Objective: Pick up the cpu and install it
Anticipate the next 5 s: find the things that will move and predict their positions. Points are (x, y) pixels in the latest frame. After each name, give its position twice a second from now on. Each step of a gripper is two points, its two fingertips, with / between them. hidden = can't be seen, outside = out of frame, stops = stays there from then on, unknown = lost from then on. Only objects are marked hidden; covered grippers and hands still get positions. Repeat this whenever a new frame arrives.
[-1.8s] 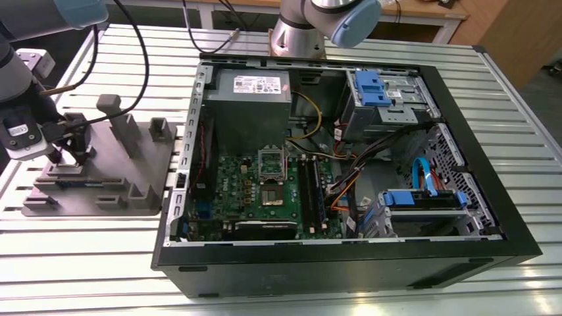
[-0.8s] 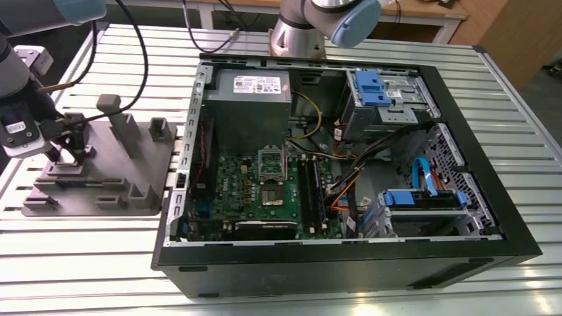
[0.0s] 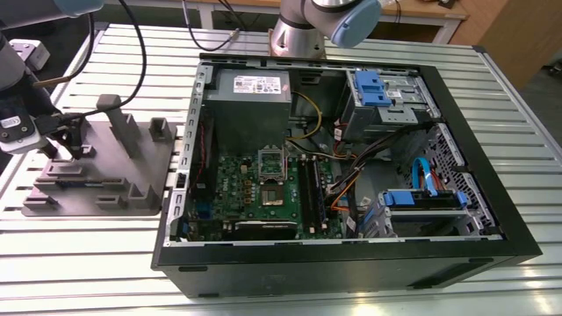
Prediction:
silver square CPU chip: (64, 154) (64, 153) (63, 152) (62, 152) (59, 149) (57, 146) (54, 143) (49, 137) (44, 131) (38, 124) (32, 118)
gripper: (82, 162)/(61, 162) (82, 162)/(60, 162) (82, 162)/(60, 162) (81, 161)/(59, 161) (79, 158)/(56, 158) (76, 156)/(54, 155) (74, 153)/(51, 153) (71, 149)/(48, 149) (68, 146)/(44, 145) (63, 140)/(39, 140) (56, 132)/(31, 132)

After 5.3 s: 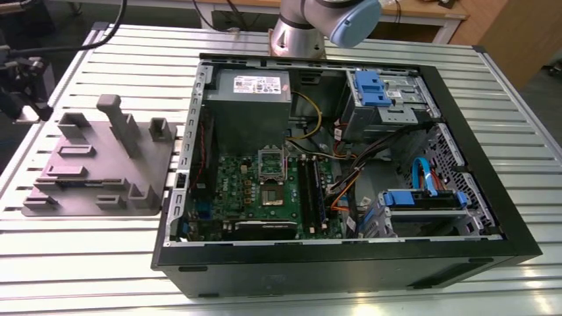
silver square CPU chip: (29, 114) (22, 105) (15, 96) (8, 87) (1, 77) (0, 75) (1, 75) (3, 75) (5, 75) stops
gripper: (51, 126)/(25, 126) (42, 116)/(15, 115) (33, 104)/(5, 104) (23, 92)/outside (19, 87)/outside (19, 87)/outside (19, 87)/outside (21, 87)/outside (28, 88)/outside stops

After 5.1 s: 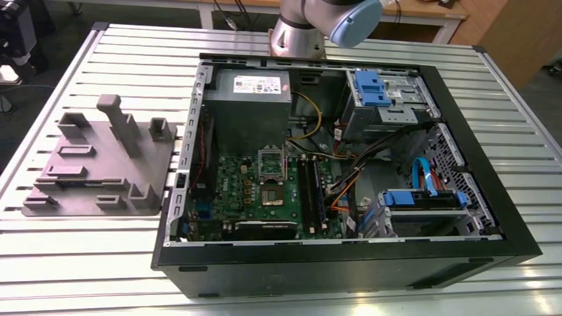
silver square CPU chip: (8, 74) (9, 74) (10, 74) (12, 74) (14, 74) (16, 74) (17, 74) (19, 74) stops
gripper: (31, 88)/(1, 87) (32, 88)/(2, 87) (33, 88)/(3, 87) (35, 88)/(5, 87) (37, 88)/(7, 87) (38, 88)/(8, 87) (39, 88)/(9, 87) (41, 88)/(11, 87) stops

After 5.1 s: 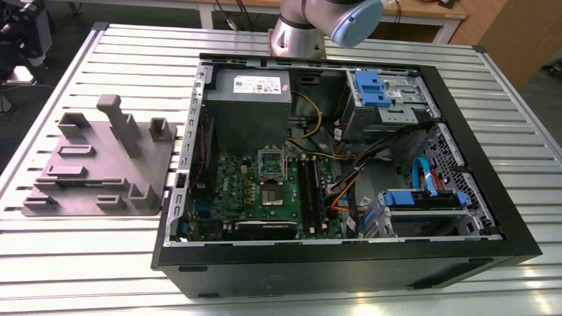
silver square CPU chip: (23, 74) (24, 74) (25, 75) (26, 75) (27, 75) (28, 75) (29, 75) (31, 75) stops
gripper: (45, 88)/(15, 87) (46, 88)/(16, 87) (47, 88)/(17, 87) (48, 88)/(19, 87) (49, 88)/(20, 87) (51, 88)/(21, 87) (52, 88)/(22, 87) (53, 88)/(23, 87) stops

